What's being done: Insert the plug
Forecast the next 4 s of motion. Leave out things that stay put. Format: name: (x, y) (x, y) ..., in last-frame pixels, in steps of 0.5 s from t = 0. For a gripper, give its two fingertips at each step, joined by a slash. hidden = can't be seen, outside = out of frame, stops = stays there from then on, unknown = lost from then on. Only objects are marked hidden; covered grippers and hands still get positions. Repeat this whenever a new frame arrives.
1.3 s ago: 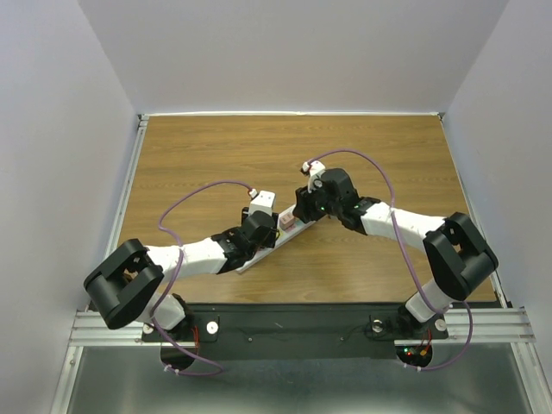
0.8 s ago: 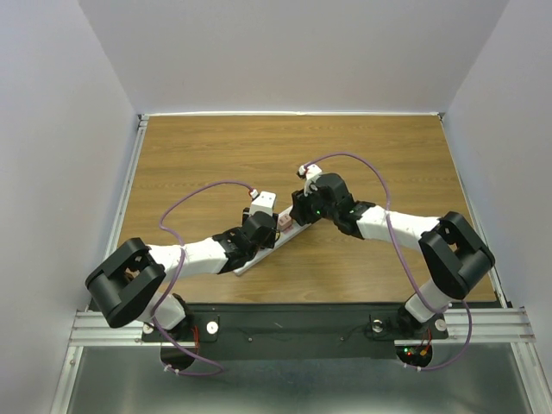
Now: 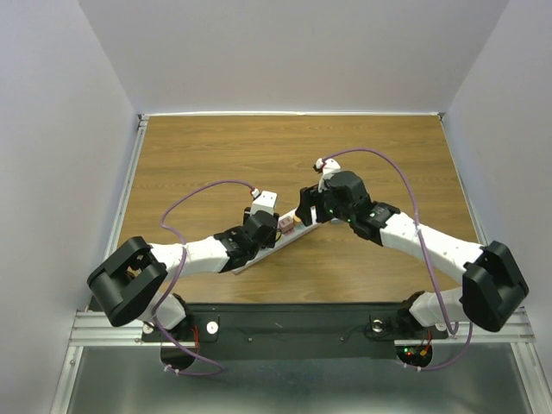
robot's left gripper: (259, 228)/(272, 231) (259, 228)/(272, 231) (259, 228)/(272, 231) (259, 228)/(272, 231) (259, 228)/(272, 231) (259, 228)/(272, 231) (257, 225)/(272, 228) (232, 193)/(259, 192) (187, 175)/(216, 167)
robot's right gripper: (297, 211)/(316, 203) (302, 212)/(311, 209) (298, 213)/(307, 210) (298, 214)/(305, 212) (296, 216)/(302, 214) (297, 218)/(303, 217) (292, 217)/(316, 214) (322, 195)/(349, 195) (388, 170)/(414, 180)

